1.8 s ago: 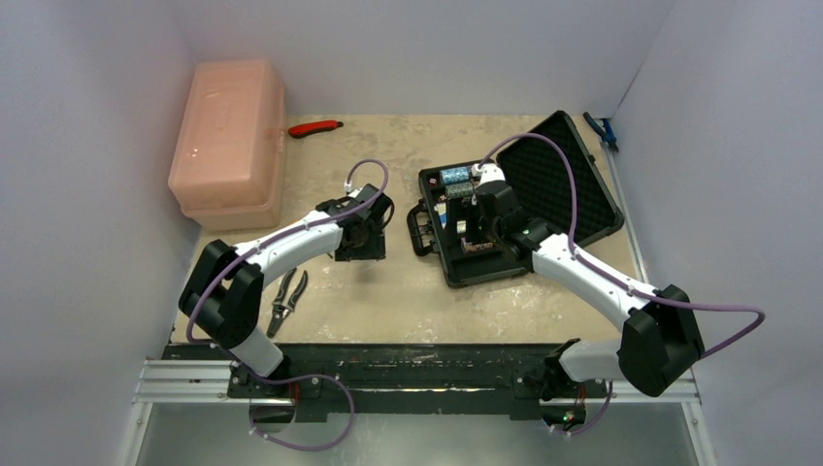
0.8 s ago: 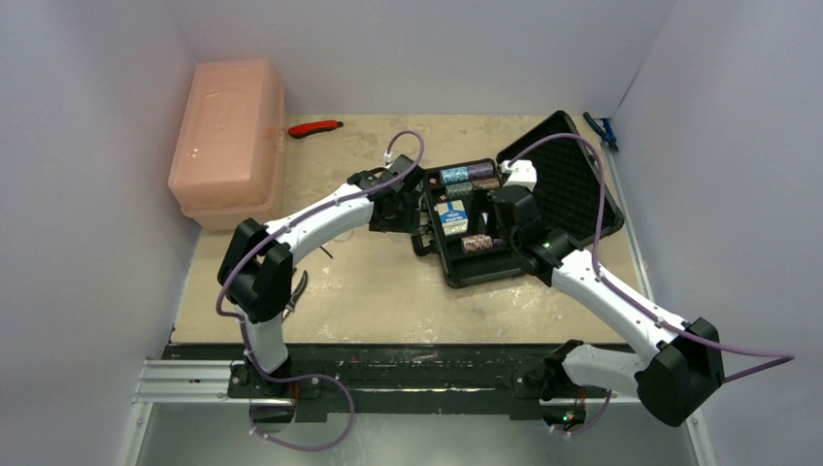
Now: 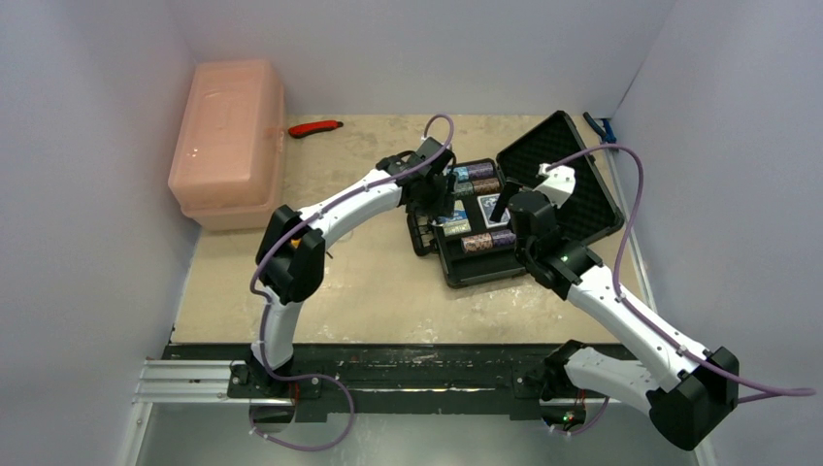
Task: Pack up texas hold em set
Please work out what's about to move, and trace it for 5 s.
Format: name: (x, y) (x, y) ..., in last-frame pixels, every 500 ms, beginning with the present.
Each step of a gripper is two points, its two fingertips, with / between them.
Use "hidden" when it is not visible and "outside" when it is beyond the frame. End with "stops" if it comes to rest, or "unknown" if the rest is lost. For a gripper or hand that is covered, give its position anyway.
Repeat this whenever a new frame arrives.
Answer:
robot's left gripper: (428, 214)/(451, 216) (458, 209)/(479, 211) (482, 201)/(503, 202) (482, 205)/(502, 205) (482, 204)/(503, 204) (481, 204)/(508, 203) (480, 205)/(509, 204) (458, 188)/(492, 190) (371, 197)/(412, 204) (292, 203)/(336, 207) (275, 206)/(321, 211)
robot's right gripper: (506, 199)/(546, 211) (528, 199)/(565, 220) (535, 202)/(571, 226) (535, 203)/(571, 227) (535, 203)/(571, 227) (534, 202)/(570, 226) (533, 201)/(569, 225) (533, 201)/(569, 224) (515, 197)/(554, 213) (487, 199)/(526, 203) (443, 204)/(477, 196)

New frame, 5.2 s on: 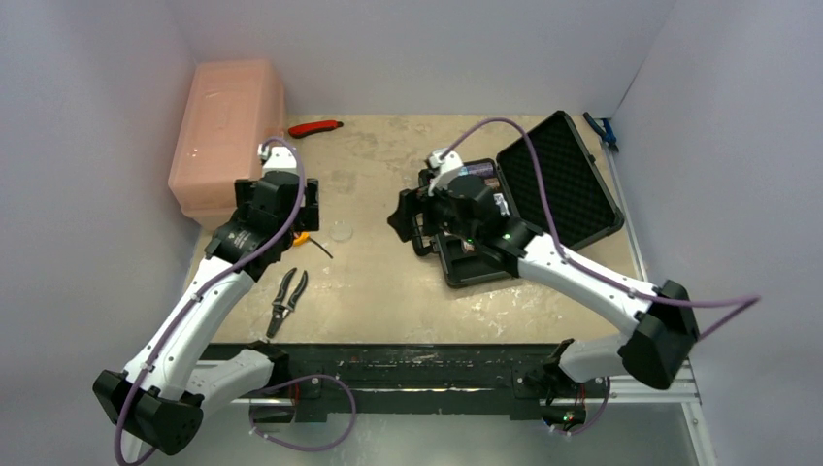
robot's left gripper: (257, 210)/(304, 209) (232, 220)/(279, 209) (232, 220)/(279, 208) (237, 220)/(283, 209) (239, 220)/(286, 209) stops
robot's right gripper: (389, 218)/(423, 204) (343, 222)/(378, 209) (328, 225)/(362, 215) (322, 232)/(354, 222) (323, 234)/(352, 224) (327, 237)/(353, 226) (329, 236)/(352, 227) (329, 236)/(349, 227) (331, 236)/(350, 228) (344, 229)/(365, 220) (359, 221)/(381, 214)

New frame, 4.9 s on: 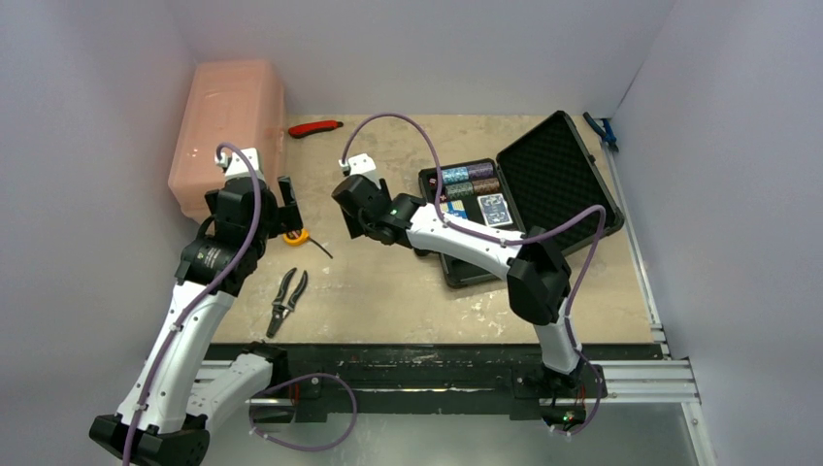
robot's right gripper: (357, 221)/(379, 213) (374, 221)/(396, 214) (381, 219)/(404, 212) (392, 203)/(416, 200) (398, 201)/(421, 198) (419, 204)/(441, 202) (438, 216)/(460, 214) (444, 215)/(465, 214) stops

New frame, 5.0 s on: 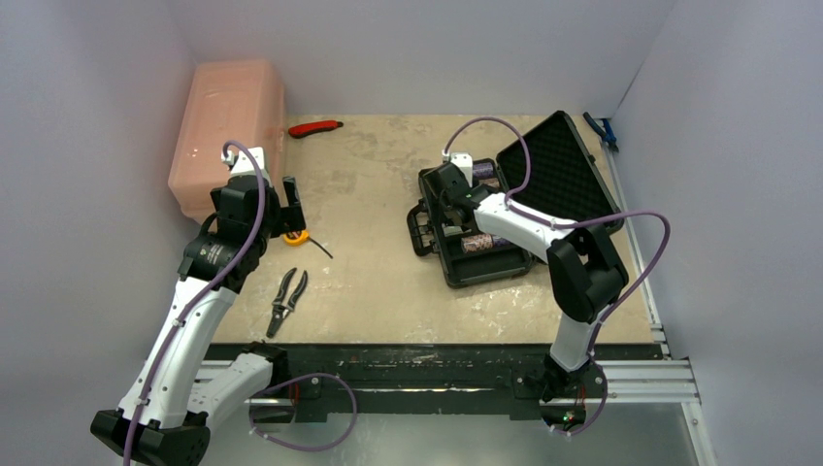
robot's left gripper: (249, 216)/(294, 209) (251, 216)/(296, 210) (252, 216)/(297, 210) (252, 216)/(297, 210) (254, 216)/(299, 211) (255, 216)/(300, 211) (255, 216)/(300, 211) (255, 216)/(300, 211) (279, 219)/(321, 216) (320, 227)/(355, 222) (371, 219)/(403, 216)
robot's right gripper: (443, 215)/(467, 215) (442, 209)/(478, 207) (452, 189)/(491, 189) (507, 143)/(537, 150) (567, 117)/(574, 120) (618, 120)/(623, 122) (617, 150)/(618, 150) (596, 164)/(596, 165) (589, 164)/(590, 164) (582, 158)/(582, 159) (569, 147)/(569, 147)

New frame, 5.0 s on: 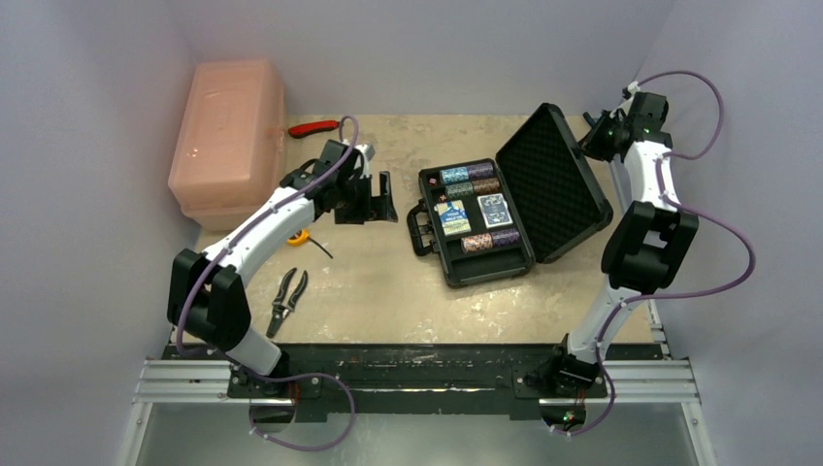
black poker case: (512, 201) (498, 202) (486, 204) (481, 207) (480, 208) (480, 209) (480, 211) (478, 212) stops
robot's left gripper: (364, 221)/(396, 218) (393, 211)/(421, 209) (448, 207)/(466, 203) (466, 199)/(483, 196) (464, 204)/(481, 200) (460, 210)/(477, 207) (452, 217)/(470, 213) (440, 223)/(458, 221) (419, 219)/(437, 217) (383, 212)/(405, 209) (363, 226)/(393, 223)
robot's right gripper: (571, 149)/(572, 149) (552, 145)/(552, 145) (522, 162)/(522, 162) (509, 164)/(509, 164) (505, 166)/(505, 166) (496, 174)/(504, 176) (489, 188)/(499, 191) (482, 200)/(492, 202) (474, 210)/(483, 212) (468, 213)/(477, 215) (452, 212)/(462, 213)

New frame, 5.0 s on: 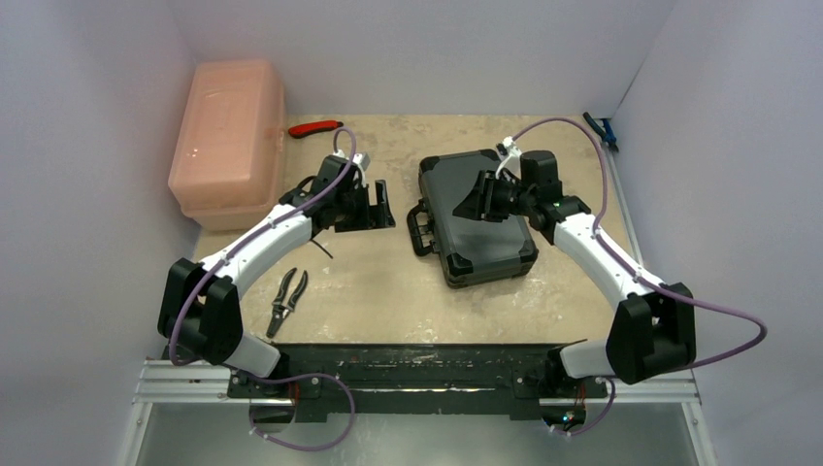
robot's left gripper: (363, 226)/(393, 223) (364, 225)/(392, 223) (366, 230)/(393, 227) (368, 236)/(393, 233) (370, 238)/(392, 235) (371, 240)/(392, 237) (378, 242)/(394, 239) (387, 241)/(399, 238) (397, 238)/(407, 236) (408, 233)/(413, 232) (413, 231)/(414, 230)
robot's right gripper: (453, 212)/(463, 213) (443, 206)/(447, 206) (440, 206)/(440, 206) (436, 222)/(436, 222) (436, 221)/(436, 221) (437, 212)/(437, 212) stops

